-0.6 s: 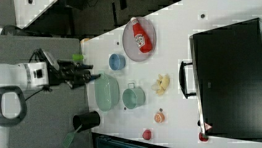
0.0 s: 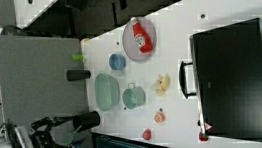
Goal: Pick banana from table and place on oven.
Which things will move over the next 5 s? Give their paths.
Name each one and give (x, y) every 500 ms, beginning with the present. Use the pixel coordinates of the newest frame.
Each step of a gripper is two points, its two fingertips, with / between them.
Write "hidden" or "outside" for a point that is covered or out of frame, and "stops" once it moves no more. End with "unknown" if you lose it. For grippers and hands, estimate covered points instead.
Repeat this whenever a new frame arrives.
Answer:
plush peeled banana: (161, 84) (161, 84) (161, 84) (161, 84) (161, 84) (161, 82) (138, 78) (140, 78) (160, 83) (180, 87) (193, 83)
black robot gripper: (74, 118)/(79, 145) (104, 102)/(110, 123) (133, 86)/(142, 101) (150, 81)/(160, 93) (157, 81)/(166, 91) (158, 83)/(166, 88) (135, 79)/(144, 84) (137, 80)/(147, 85) (155, 84)/(167, 91) (174, 88)/(187, 97) (183, 85)/(196, 97)

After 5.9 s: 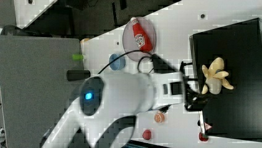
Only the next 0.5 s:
black robot gripper: (199, 80)/(212, 97) (126, 85)/(144, 103)

